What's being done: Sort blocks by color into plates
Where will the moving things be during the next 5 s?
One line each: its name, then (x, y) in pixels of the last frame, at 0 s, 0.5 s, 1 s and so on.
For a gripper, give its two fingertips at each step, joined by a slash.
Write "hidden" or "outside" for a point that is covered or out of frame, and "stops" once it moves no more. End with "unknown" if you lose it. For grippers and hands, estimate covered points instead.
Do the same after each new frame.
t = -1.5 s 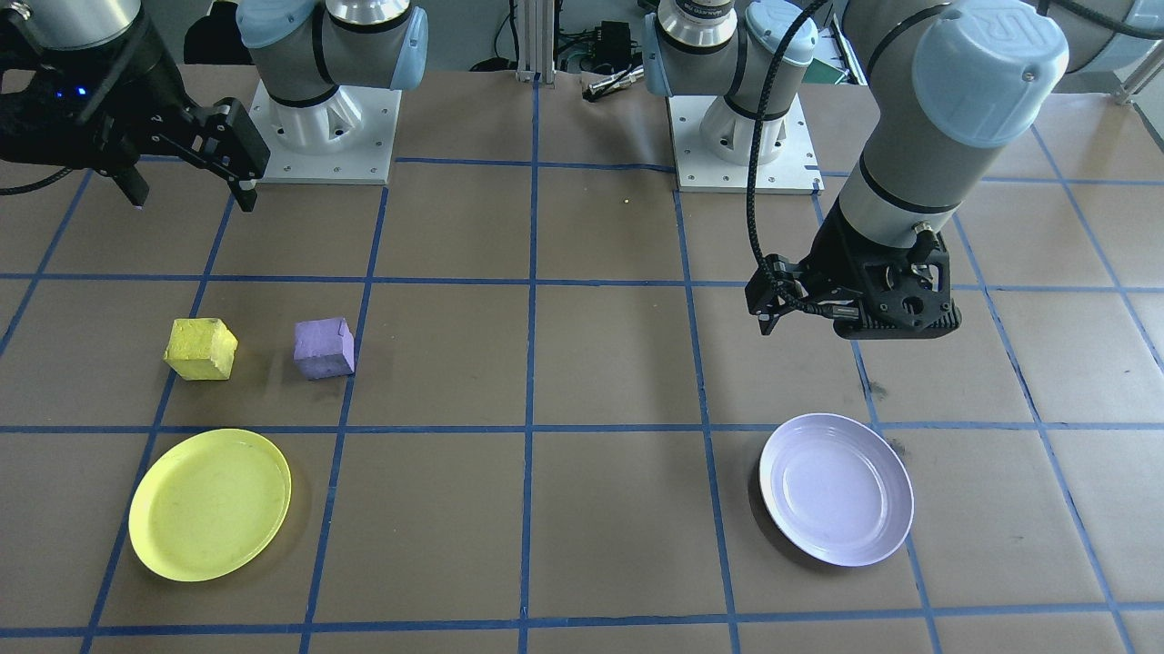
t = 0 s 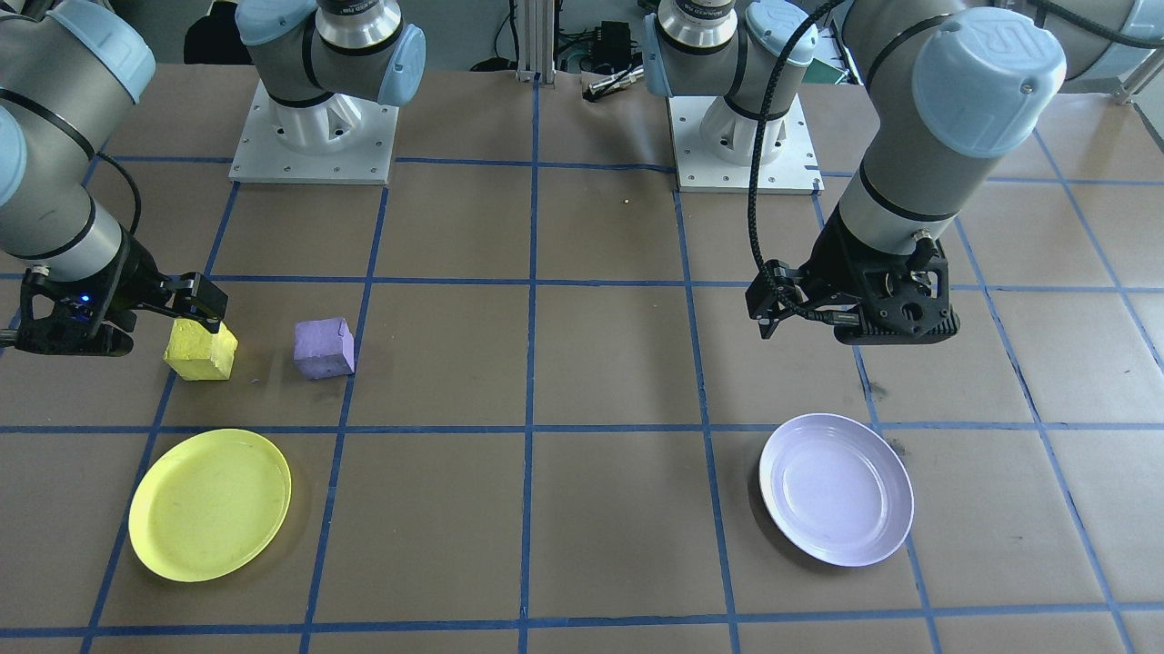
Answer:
yellow block: (200, 349) (200, 349) (200, 349) (200, 353) (199, 359) (195, 370) (172, 416) (148, 461) (174, 484) (195, 500) (195, 500)
robot's left gripper: (851, 329)/(767, 332) (853, 330)/(769, 332) (854, 333)/(770, 335) (853, 335)/(769, 337) (854, 342)/(770, 344) (856, 345)/(772, 347) (859, 346)/(774, 349) (865, 346)/(780, 350) stops
robot's right gripper: (214, 326)/(136, 324) (207, 338)/(134, 333) (219, 346)/(149, 342) (236, 343)/(170, 340) (213, 339)/(207, 339) (201, 349)/(200, 349) (158, 371)/(157, 371) (159, 438)/(156, 439) (229, 466)/(151, 467) (226, 464)/(147, 464) (294, 407)/(214, 404)

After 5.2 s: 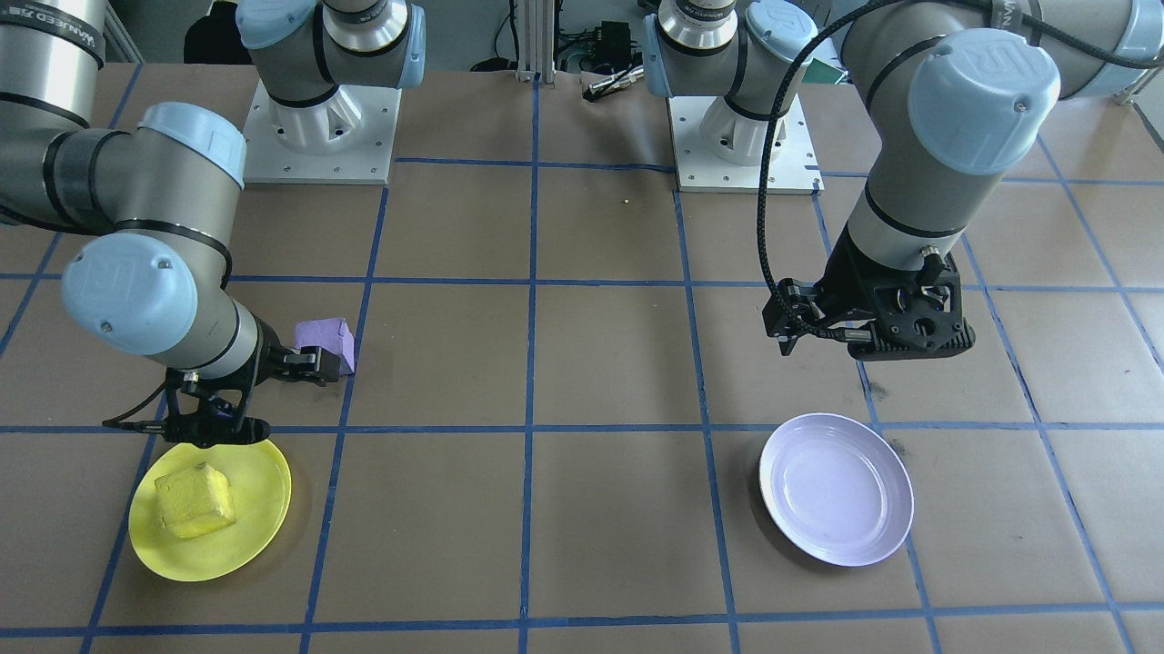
purple block: (324, 347) (326, 349) (328, 351) (359, 360) (410, 373) (467, 374) (528, 369) (588, 363) (606, 362) stops
robot's left gripper: (873, 344)/(787, 349) (874, 343)/(788, 348) (874, 345)/(788, 350) (874, 348)/(788, 353) (876, 347)/(789, 352) (878, 334)/(791, 340) (880, 337)/(794, 343) (880, 340)/(795, 346) (875, 342)/(791, 348) (807, 343)/(725, 339) (698, 323)/(626, 308)
robot's right gripper: (322, 377)/(246, 375) (352, 351)/(283, 351) (332, 343)/(323, 344) (321, 355)/(320, 355) (376, 365)/(373, 365) (515, 364)/(512, 364) (610, 350)/(577, 340) (638, 357)/(577, 338) (611, 360)/(543, 350) (450, 338)/(368, 338) (325, 236)/(224, 236)

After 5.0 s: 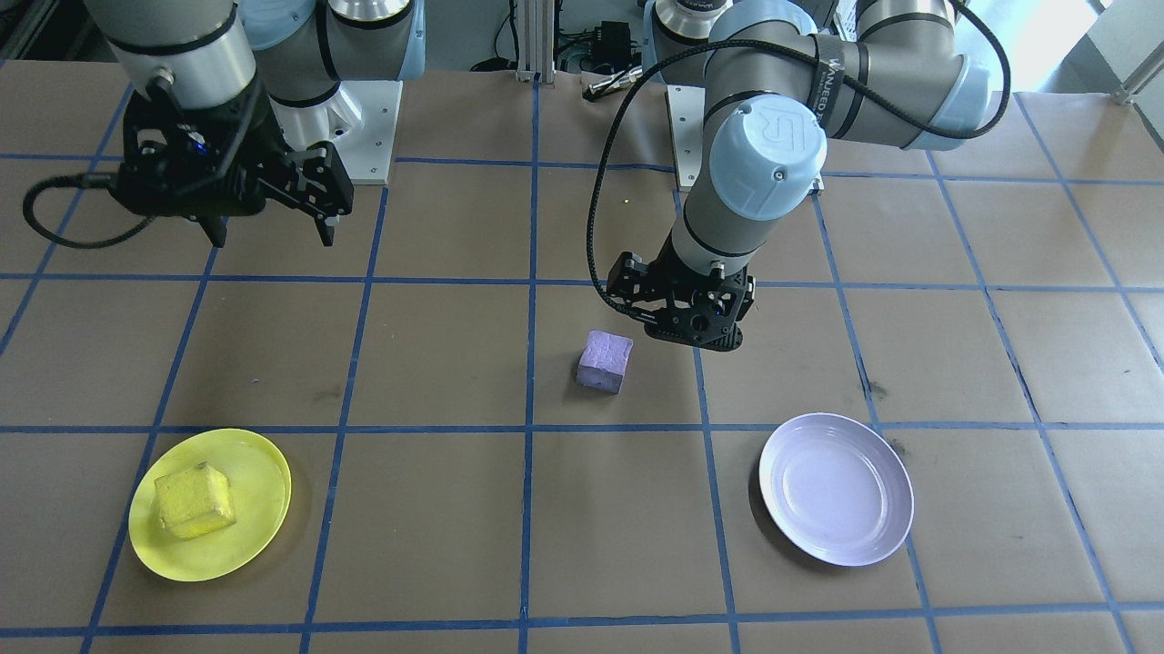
purple block: (606, 362) (606, 362) (606, 362) (606, 362) (606, 365) (606, 372) (606, 378) (666, 403) (754, 436) (840, 469) (828, 482)
robot's left gripper: (700, 323)/(628, 309) (665, 328)/(598, 312) (645, 350)/(581, 333) (642, 355)/(580, 339) (641, 359)/(579, 343) (634, 363)/(582, 351) (604, 373)/(604, 373) (608, 369)/(608, 369) (707, 415)/(707, 415) (839, 467)/(839, 467) (888, 489)/(818, 474)
robot's right gripper: (328, 240)/(228, 241) (302, 204)/(193, 204) (300, 206)/(191, 206) (284, 219)/(180, 215) (283, 228)/(181, 224) (286, 242)/(185, 238) (289, 250)/(190, 246) (289, 251)/(189, 247) (289, 254)/(191, 251) (288, 255)/(189, 251) (302, 245)/(202, 245)

